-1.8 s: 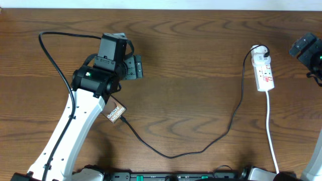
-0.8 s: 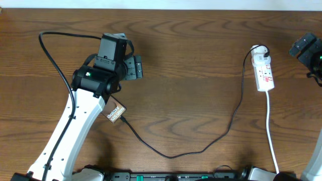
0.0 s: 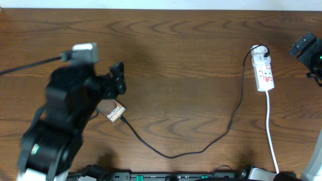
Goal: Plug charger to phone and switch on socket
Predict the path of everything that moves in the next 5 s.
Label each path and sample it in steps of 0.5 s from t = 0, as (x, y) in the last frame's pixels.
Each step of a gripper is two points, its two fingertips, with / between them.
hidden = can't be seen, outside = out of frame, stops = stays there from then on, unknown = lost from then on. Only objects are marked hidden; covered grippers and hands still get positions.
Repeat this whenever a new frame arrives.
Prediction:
robot's left gripper: (94, 65)/(123, 64) (56, 104)/(88, 105) (49, 113)/(79, 108) (59, 100)/(87, 99) (67, 95)/(93, 94) (69, 97)/(93, 94) (79, 103)/(100, 98) (81, 104)/(104, 101) stops

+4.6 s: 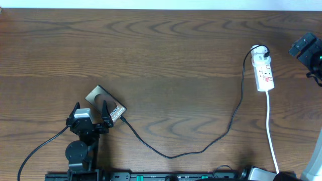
robot's right gripper: (297, 43)/(321, 63) (299, 42)/outside (271, 36)/(297, 47) (257, 85)/(281, 93) (250, 98)/(274, 108) (247, 100)/(274, 106) stops

